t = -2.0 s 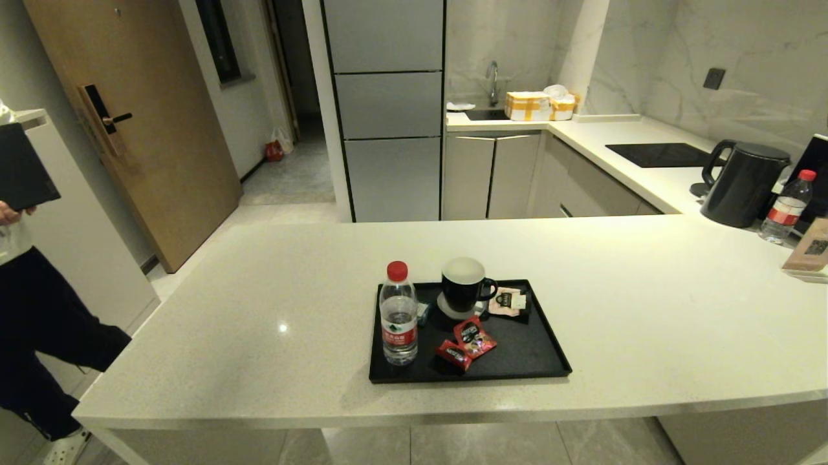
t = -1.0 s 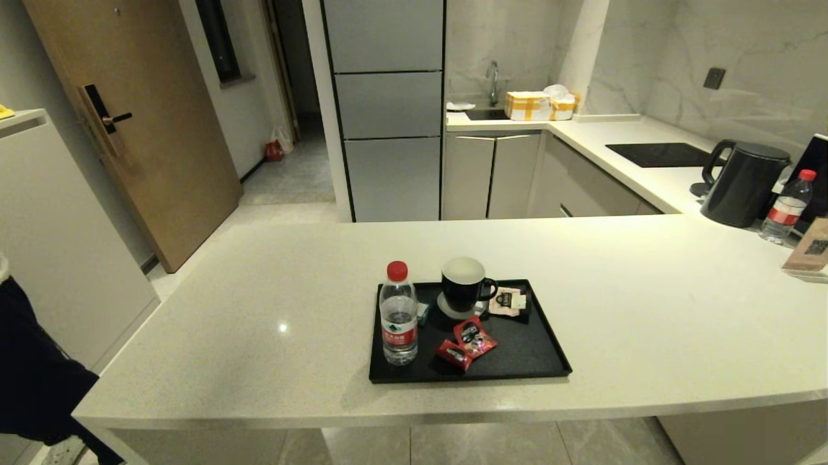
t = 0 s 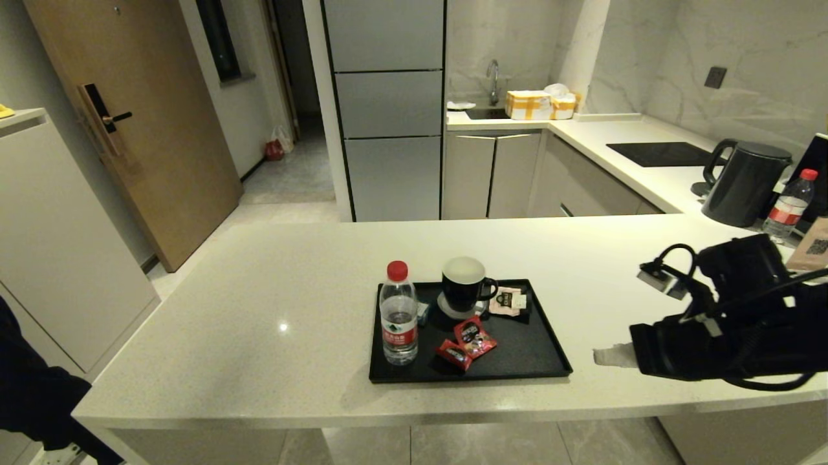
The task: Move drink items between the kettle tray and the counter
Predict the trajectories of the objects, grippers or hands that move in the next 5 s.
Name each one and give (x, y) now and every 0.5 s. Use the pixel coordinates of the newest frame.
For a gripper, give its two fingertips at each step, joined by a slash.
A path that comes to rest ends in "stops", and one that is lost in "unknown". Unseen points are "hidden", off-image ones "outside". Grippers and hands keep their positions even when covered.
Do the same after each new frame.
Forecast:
red-orange printed sachet: (475, 337) (475, 337) (475, 337) (475, 337) (475, 337) (475, 337) hidden hidden hidden hidden (523, 331)
robot's right gripper: (596, 356)/(597, 356) (518, 355)/(519, 355) (475, 340)/(476, 340) (461, 348)/(462, 347) (444, 348)/(468, 340) (433, 357)/(473, 343) (433, 347)/(477, 334) (429, 351)/(473, 338) (450, 346)/(453, 345) (452, 343)/(453, 342) (510, 300)/(511, 300)

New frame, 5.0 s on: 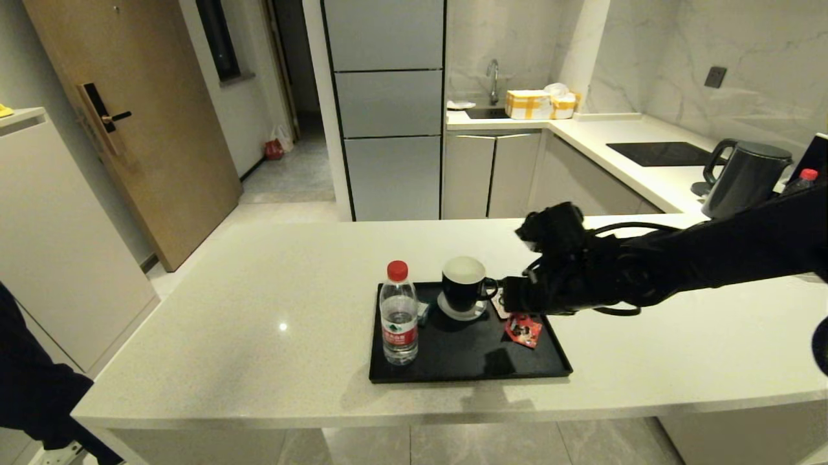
red sachet with dark label: hidden (618, 323) (624, 329) (629, 335) (634, 340) stops
robot's right gripper: (510, 300)/(511, 300) (604, 304)/(605, 304) (616, 317)/(617, 318) (606, 324)/(619, 328) (597, 309)/(636, 322) (585, 299)/(637, 314) (580, 304)/(615, 312) (564, 305)/(565, 305) (547, 304)/(548, 304) (518, 318)/(523, 319) (500, 312)/(535, 317)

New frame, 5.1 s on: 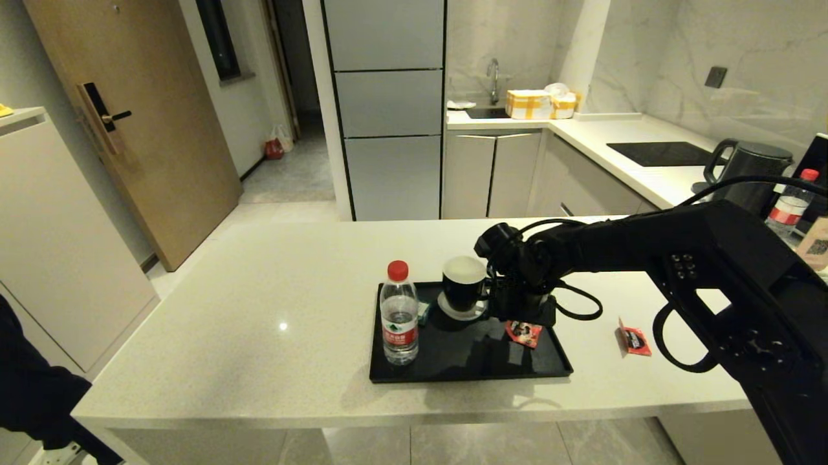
red-orange printed sachet: (523, 331) (523, 331) (523, 332) (537, 325) (556, 315) (592, 312) (604, 313) stops
robot's right gripper: (499, 312)/(536, 317) (495, 314)/(542, 321) (502, 320)/(536, 325) (521, 325)/(522, 325) (537, 305)/(538, 306) (597, 297)/(599, 297) (594, 297)/(597, 298) (578, 292)/(611, 301) (571, 294)/(620, 307) (597, 306)/(599, 306) (650, 270)/(653, 270)

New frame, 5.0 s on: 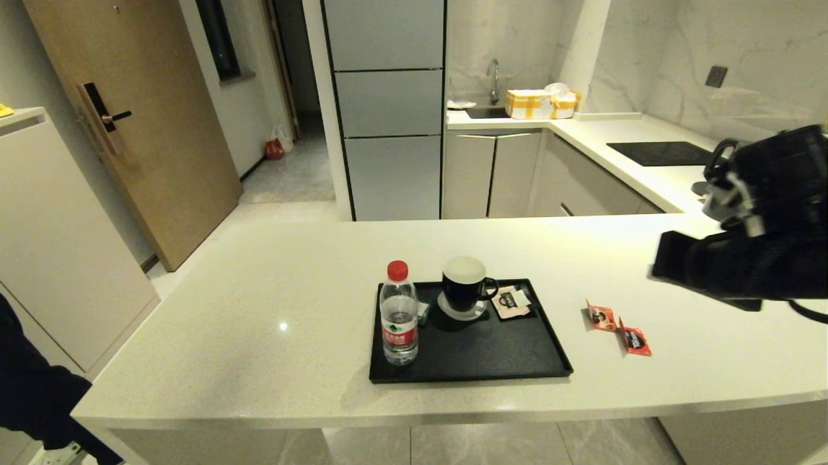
robot's left gripper: outside outside outside outside outside outside outside (202, 397)/(204, 398) (311, 343)/(318, 346) (359, 313)/(392, 327) (370, 316)/(412, 335)
robot's right gripper: (650, 270)/(653, 270) outside outside outside outside stops

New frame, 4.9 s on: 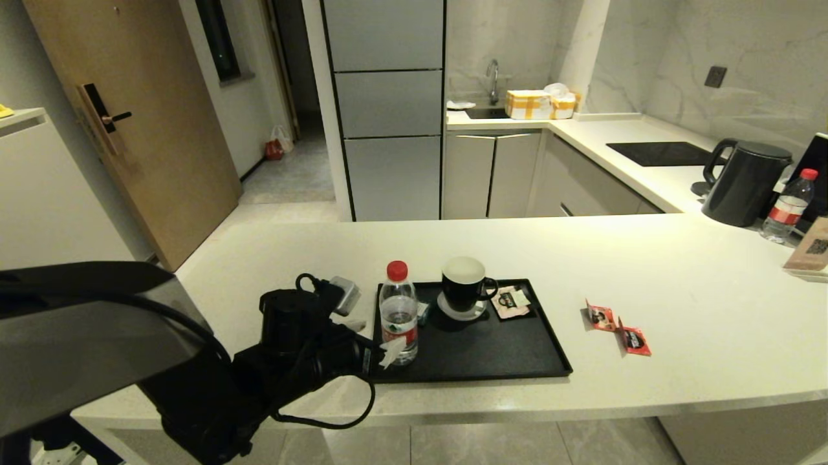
clear water bottle with red cap: (399, 316) (398, 316) (395, 313) (355, 276) (303, 285) (286, 298) (291, 309) stops
robot's left gripper: (367, 318)/(408, 337) (383, 305)/(427, 324) (389, 309)/(413, 320) (352, 277)/(378, 281) (279, 279)/(306, 278) (281, 300)/(306, 299) (283, 318)/(314, 319) (277, 319)/(321, 320) (243, 309)/(298, 311) (191, 315)/(196, 315) outside

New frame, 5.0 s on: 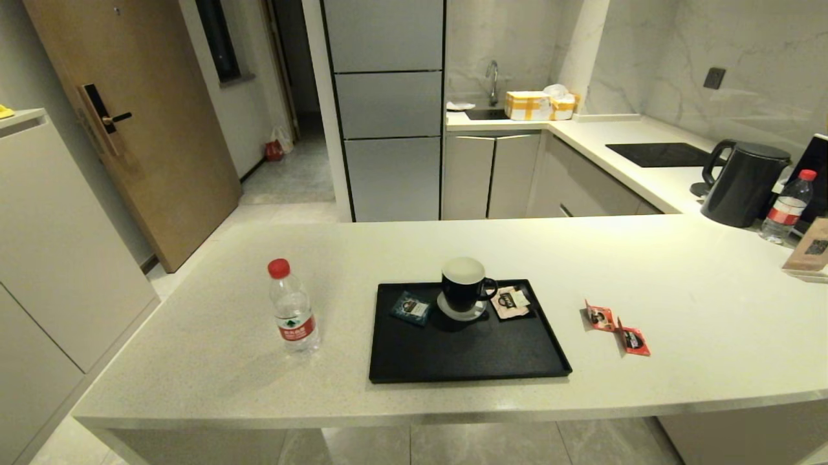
robot's left gripper: outside outside outside outside outside outside outside (157, 434)/(160, 435) (242, 365)/(244, 365) (252, 348)/(283, 352) (260, 329)/(306, 334)

